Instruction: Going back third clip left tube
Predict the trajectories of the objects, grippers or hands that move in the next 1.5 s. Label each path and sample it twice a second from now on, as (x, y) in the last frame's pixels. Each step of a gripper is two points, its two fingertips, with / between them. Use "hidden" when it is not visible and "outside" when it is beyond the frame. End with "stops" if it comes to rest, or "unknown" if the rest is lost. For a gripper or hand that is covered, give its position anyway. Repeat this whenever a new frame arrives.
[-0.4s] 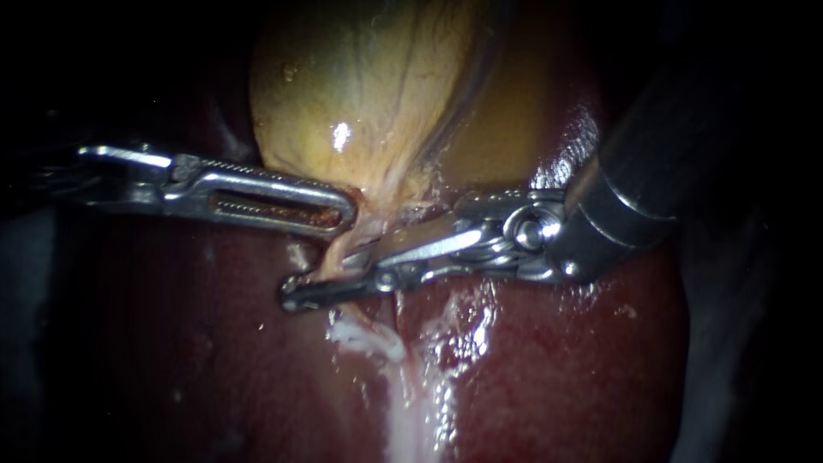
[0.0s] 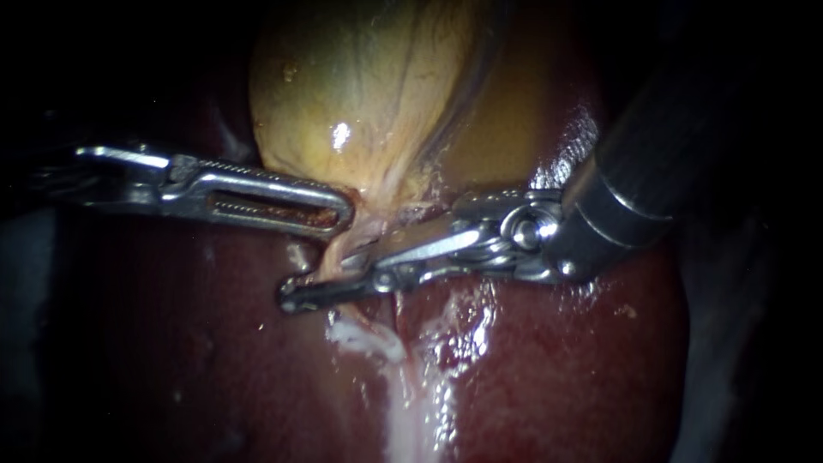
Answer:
white surgical clip: (328, 286) (346, 279) (350, 279) (353, 279)
right gripper: (283, 287)/(283, 305) (307, 260)/(296, 319) (371, 244)/(364, 309) (434, 228)/(432, 300)

